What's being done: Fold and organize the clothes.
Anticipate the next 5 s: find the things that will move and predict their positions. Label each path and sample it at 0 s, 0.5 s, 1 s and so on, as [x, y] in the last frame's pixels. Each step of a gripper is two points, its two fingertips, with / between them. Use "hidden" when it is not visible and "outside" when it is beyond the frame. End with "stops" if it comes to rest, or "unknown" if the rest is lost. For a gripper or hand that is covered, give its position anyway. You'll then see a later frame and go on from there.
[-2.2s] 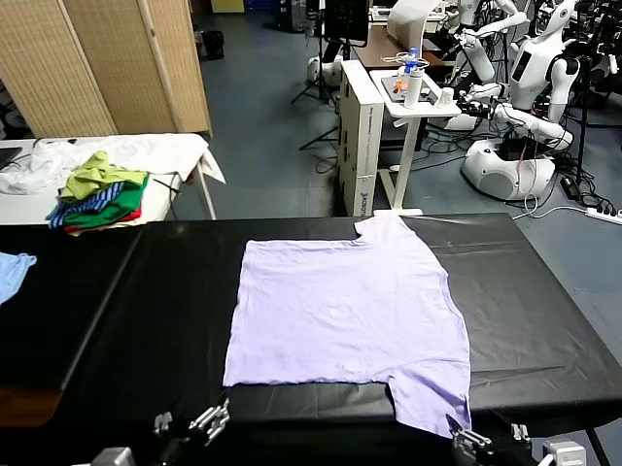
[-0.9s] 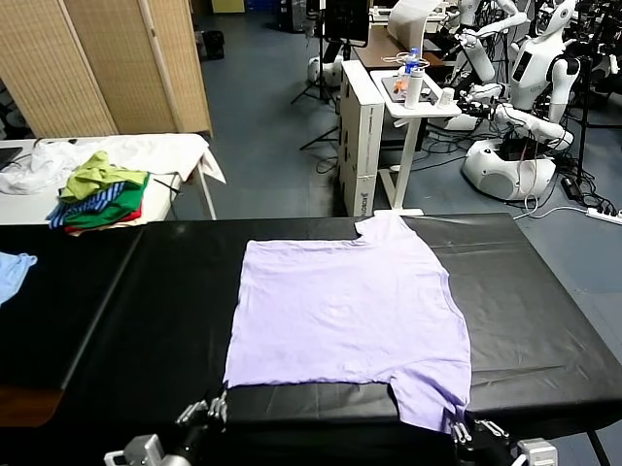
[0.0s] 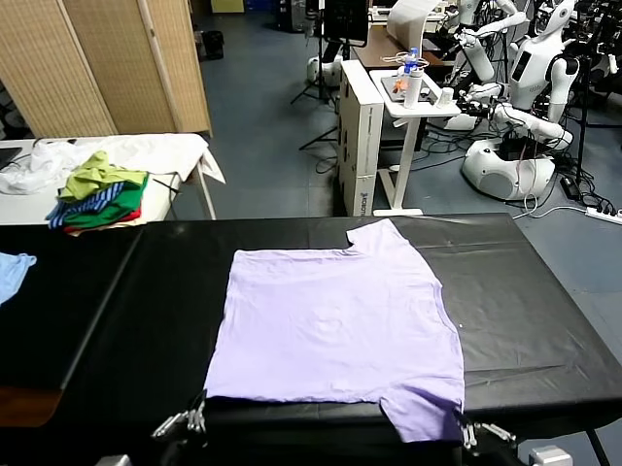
lavender T-shirt: [343, 331] [341, 305] [338, 299] [337, 295] [337, 294] [338, 295] [338, 295] [330, 322] [326, 333] stops
robot's left gripper: [207, 383]/[211, 382] [208, 342]/[212, 341] [215, 325]/[219, 324] [216, 322]/[219, 322] [202, 346]/[240, 340] [202, 354]/[239, 347] [219, 352]/[223, 352] [200, 384]/[204, 384] [185, 400]/[197, 398] [169, 379]/[214, 370] [200, 303]/[234, 295]
robot's right gripper: [452, 378]/[448, 378] [445, 319]/[442, 320] [428, 293]/[424, 294] [429, 298]/[421, 299] [467, 322]/[429, 329] [460, 335]/[443, 338] [456, 342]/[453, 343] [461, 369]/[457, 370] [466, 385]/[440, 392] [472, 329]/[431, 337] [435, 260]/[401, 267]

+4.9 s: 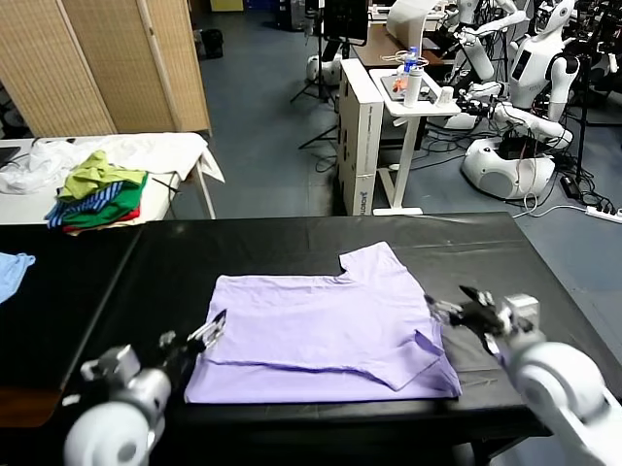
lavender T-shirt: [326, 334] [326, 334] [326, 334] [326, 334] [326, 333] [326, 334] [323, 340] [326, 353] stops
robot's left gripper: [196, 315]/[231, 307] [208, 275]/[239, 270] [205, 275]/[236, 271] [221, 277]/[230, 276] [222, 274]/[227, 273] [213, 279]/[218, 279] [209, 294]/[215, 294] [196, 333]/[203, 333] [193, 358]/[200, 358] [187, 357]/[201, 357] [178, 331]/[217, 326]
robot's right gripper: [444, 268]/[409, 274] [422, 250]/[391, 255] [415, 254]/[385, 257] [401, 258]/[391, 260] [398, 250]/[395, 250] [408, 252]/[405, 252] [427, 277]/[424, 278] [435, 310]/[432, 311] [438, 331]/[435, 332] [443, 331]/[426, 338] [465, 310]/[427, 320]

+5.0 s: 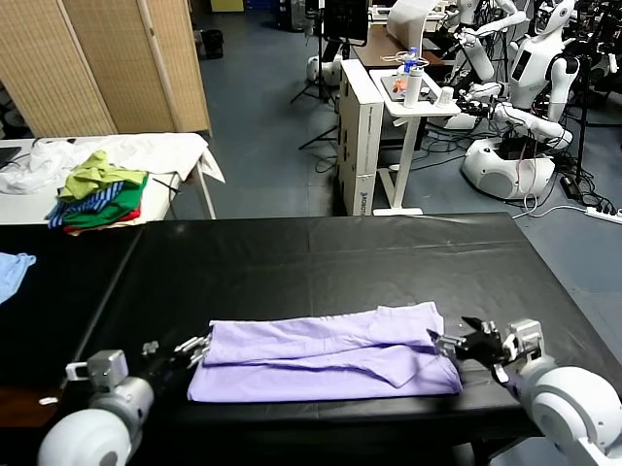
lavender T-shirt: [329, 356] [329, 356] [329, 356] [326, 355] [325, 353] [325, 353] [325, 353] [322, 353] [284, 353] [242, 351] [260, 351]
robot's left gripper: [178, 331]/[217, 326] [194, 324]/[230, 319] [197, 326]/[232, 319] [212, 324]/[217, 323] [204, 319]/[217, 317] [186, 338]/[223, 332] [193, 353]/[228, 343] [212, 350]/[219, 347] [177, 338]/[182, 338] [119, 330]/[125, 330] [200, 326]/[205, 325]
robot's right gripper: [465, 310]/[427, 320] [449, 297]/[414, 301] [442, 302]/[411, 303] [427, 300]/[423, 300] [437, 298]/[411, 299] [465, 290]/[428, 290] [474, 289]/[437, 289] [476, 288]/[438, 288] [480, 290]/[443, 290] [480, 296]/[442, 296] [490, 306]/[451, 306]

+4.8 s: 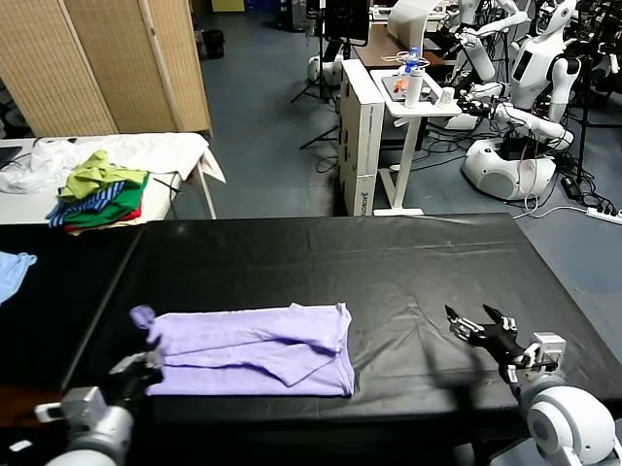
lavender T-shirt: [249, 351] [278, 349] [291, 349] stops
robot's left gripper: [153, 335]/[158, 334] [259, 320]/[263, 320] [305, 318]/[310, 317] [312, 318]/[316, 318] [318, 328]/[341, 324] [252, 309]/[290, 306] [225, 322]/[263, 319] [223, 329]/[262, 325] [223, 330]/[261, 326] [217, 327]/[255, 321] [215, 339]/[248, 329]
robot's right gripper: [484, 302]/[446, 302] [504, 318]/[463, 317] [503, 326]/[462, 324] [500, 327]/[459, 326] [472, 323]/[434, 326] [398, 320]/[363, 333] [354, 332]/[320, 349] [339, 350]/[334, 353] [345, 366]/[341, 367] [387, 324]/[354, 334] [427, 311]/[391, 317]

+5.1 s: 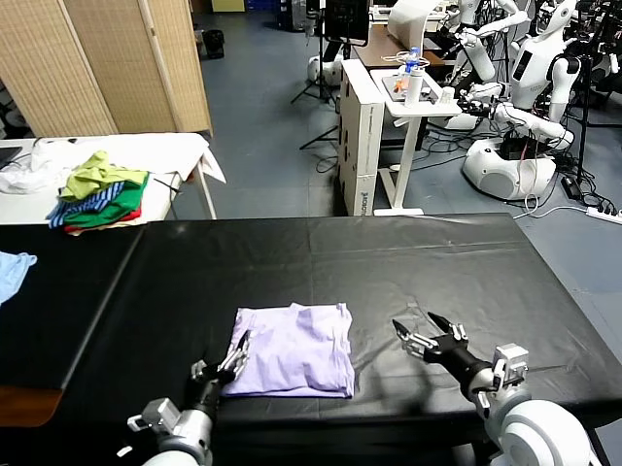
lavender T-shirt: [291, 351] [291, 351] [274, 349] [199, 344] [115, 341] [179, 333] [228, 348] [233, 351] [233, 350] [253, 349] [294, 344]
robot's left gripper: [217, 340]/[249, 329] [230, 342]/[252, 332] [229, 333]/[233, 332] [169, 319]/[174, 319] [74, 303]/[80, 303] [190, 301]/[195, 301] [272, 321]/[279, 321] [239, 315]/[278, 313] [199, 319]/[240, 314] [189, 322]/[231, 317] [188, 326]/[230, 321]
robot's right gripper: [428, 310]/[392, 317] [430, 309]/[394, 315] [432, 309]/[396, 315] [435, 313]/[399, 318] [425, 316]/[389, 321] [437, 321]/[400, 325] [432, 320]/[396, 325] [370, 326]/[336, 332] [313, 336]/[279, 348] [301, 344]/[298, 345] [353, 330]/[347, 332]

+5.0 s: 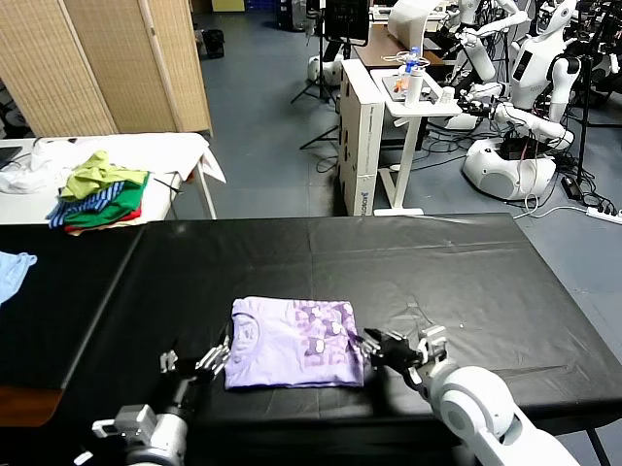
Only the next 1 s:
robot's left gripper: [188, 326]/[230, 321] [184, 336]/[226, 331] [170, 359]/[215, 354]
robot's right gripper: [353, 330]/[347, 332] [390, 310]/[356, 323] [433, 299]/[393, 314]

